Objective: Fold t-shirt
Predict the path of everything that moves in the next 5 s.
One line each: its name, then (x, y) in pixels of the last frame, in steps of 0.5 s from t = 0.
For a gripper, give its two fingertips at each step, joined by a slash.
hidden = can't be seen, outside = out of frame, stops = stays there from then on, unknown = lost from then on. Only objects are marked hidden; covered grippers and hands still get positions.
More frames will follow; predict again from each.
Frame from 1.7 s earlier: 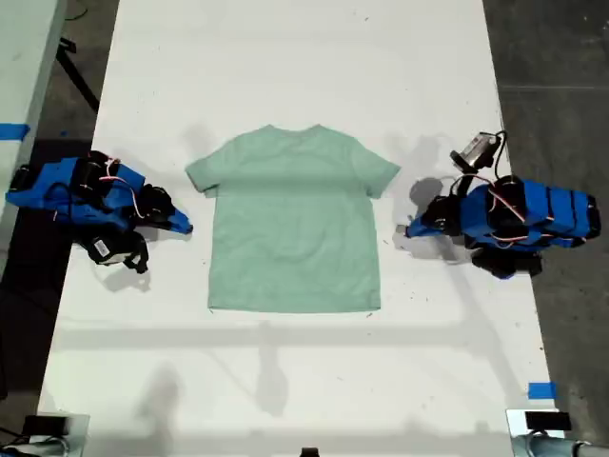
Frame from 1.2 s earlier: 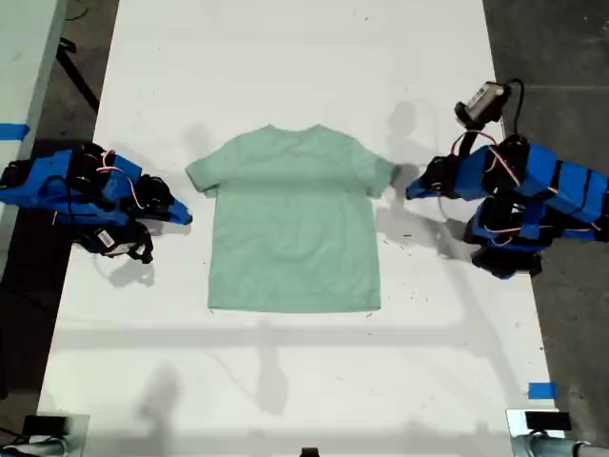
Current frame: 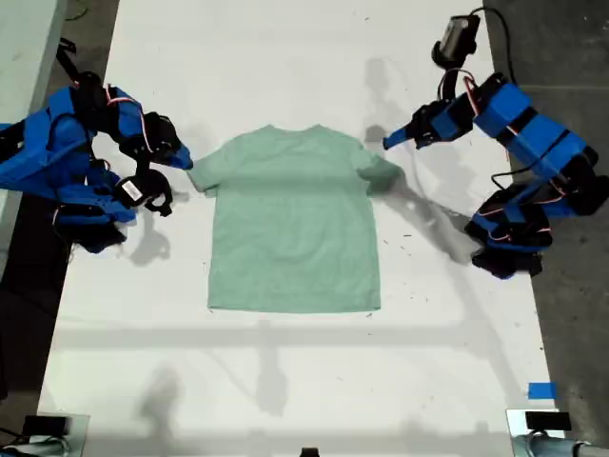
mint green t-shirt: (293, 218) (298, 216) (303, 214) (308, 212) (310, 212) stops
robot's left gripper: (188, 166)/(188, 166) (187, 168)/(187, 168) (187, 169)/(187, 169) (186, 169)/(187, 169) (184, 172)/(184, 172) (184, 172)/(184, 172) (184, 173)/(184, 173) (186, 174)/(192, 173) (200, 158)/(220, 156) (212, 137)/(232, 135) (219, 146)/(240, 145)
robot's right gripper: (417, 143)/(394, 141) (414, 158)/(390, 160) (409, 168)/(391, 170) (408, 166)/(407, 166) (425, 146)/(423, 146) (359, 145)/(358, 145) (331, 183)/(330, 183) (349, 151)/(331, 151) (400, 159)/(385, 158) (414, 172)/(400, 169) (417, 174)/(404, 172)

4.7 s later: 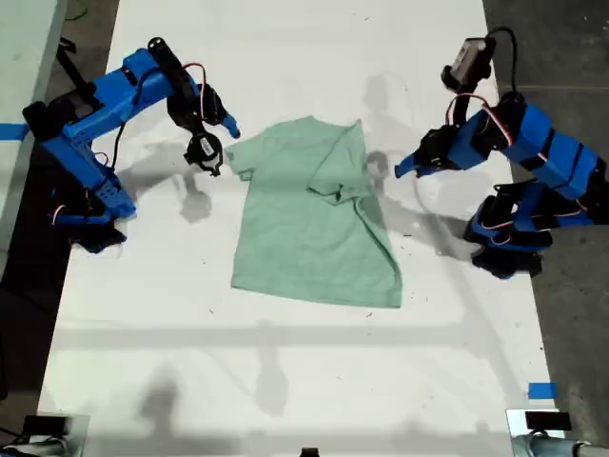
mint green t-shirt: (313, 214) (312, 213) (299, 206) (284, 198) (286, 199) (288, 200) (289, 200) (289, 200) (289, 200) (292, 200) (302, 200)
robot's left gripper: (213, 140)/(234, 138) (224, 155)/(244, 154) (222, 148)/(223, 148) (215, 123)/(216, 122) (281, 126)/(283, 126) (283, 150)/(305, 153) (247, 153)/(268, 161) (212, 180)/(217, 182) stops
robot's right gripper: (416, 173)/(403, 171) (418, 175)/(405, 173) (423, 177)/(410, 174) (425, 180)/(412, 177) (422, 183)/(409, 180) (421, 184)/(408, 180) (420, 191)/(407, 191) (399, 210)/(382, 216) (380, 227)/(364, 236) (381, 241)/(374, 245) (389, 236)/(388, 236)

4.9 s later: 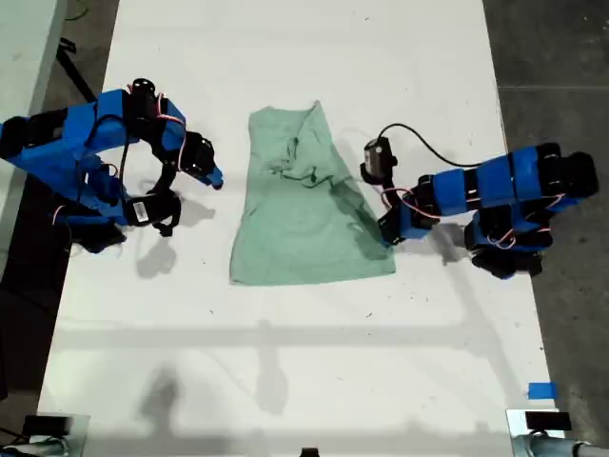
mint green t-shirt: (303, 200) (299, 200) (293, 199) (293, 199) (293, 199) (290, 199) (282, 200) stops
robot's left gripper: (212, 183)/(216, 184) (213, 182)/(216, 184) (210, 184)/(217, 186) (208, 197)/(216, 199) (212, 221)/(232, 229) (227, 239)/(246, 247) (221, 236)/(221, 237) (236, 233)/(236, 234) (258, 241)/(271, 247) (228, 200)/(257, 211) (199, 242)/(223, 256)
robot's right gripper: (388, 239)/(387, 240) (358, 234)/(357, 234) (330, 247)/(323, 250) (357, 218)/(338, 225) (398, 205)/(382, 208) (396, 206)/(380, 209) (396, 209)/(381, 212) (395, 210)/(381, 213) (392, 212)/(378, 215) (390, 215)/(377, 218) (372, 242)/(360, 246)

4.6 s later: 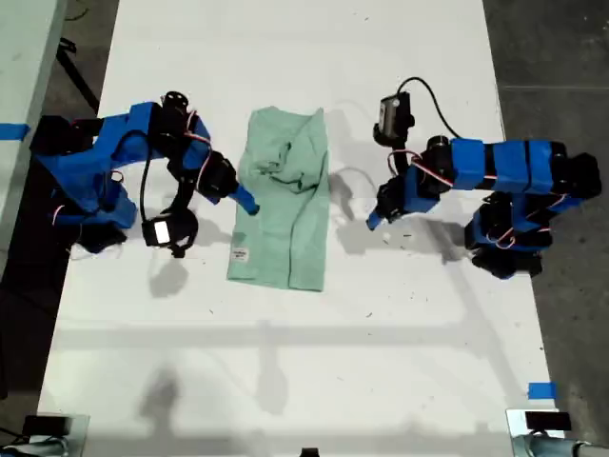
mint green t-shirt: (280, 200) (280, 200) (280, 200) (280, 199) (281, 198) (285, 195) (288, 191) (292, 188) stops
robot's left gripper: (218, 205)/(246, 217) (203, 244)/(227, 258) (220, 258)/(244, 272) (223, 266)/(243, 277) (231, 267)/(233, 268) (237, 280)/(239, 282) (236, 276)/(237, 278) (253, 188)/(255, 189) (255, 170)/(265, 174) (223, 92)/(249, 89) (205, 134)/(218, 131)
robot's right gripper: (388, 220)/(375, 222) (362, 246)/(349, 250) (329, 262)/(314, 268) (326, 272)/(312, 279) (320, 275)/(319, 276) (333, 290)/(332, 291) (331, 272)/(329, 273) (334, 200)/(333, 200) (334, 168)/(329, 169) (393, 103)/(373, 98) (433, 150)/(424, 146)

